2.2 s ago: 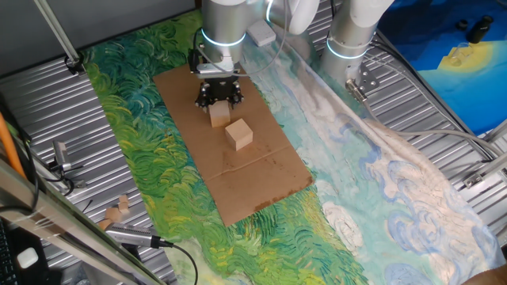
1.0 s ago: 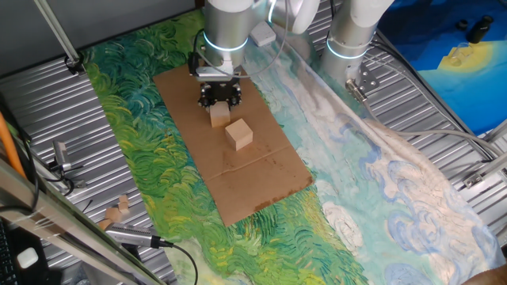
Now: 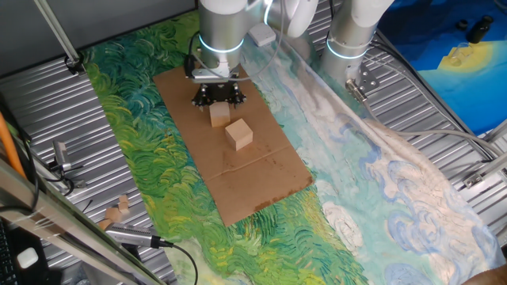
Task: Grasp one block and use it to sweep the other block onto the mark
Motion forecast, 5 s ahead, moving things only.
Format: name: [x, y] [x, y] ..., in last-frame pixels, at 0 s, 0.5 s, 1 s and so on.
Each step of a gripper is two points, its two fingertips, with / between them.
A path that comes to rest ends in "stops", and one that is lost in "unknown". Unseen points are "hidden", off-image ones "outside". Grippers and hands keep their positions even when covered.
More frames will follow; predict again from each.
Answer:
gripper: [235, 108]/[204, 110] [233, 108]/[206, 110] [232, 108]/[207, 110] [235, 107]/[204, 110] [232, 108]/[207, 111] [231, 112]/[207, 114] [228, 113]/[210, 113] [227, 113]/[210, 114] [231, 113]/[214, 113] [232, 113]/[214, 114] [238, 110]/[208, 112]

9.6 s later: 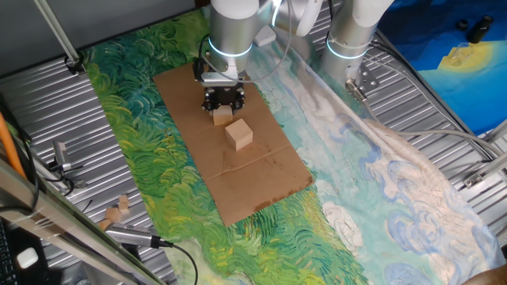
gripper: [232, 113]/[214, 114] [232, 113]/[213, 114] [238, 111]/[208, 113] [236, 112]/[210, 115] [238, 110]/[207, 113] [239, 109]/[207, 112] [238, 100]/[207, 102] [214, 97]/[188, 101] [184, 110]/[173, 112] [168, 124]/[167, 124] [168, 126]/[168, 126]

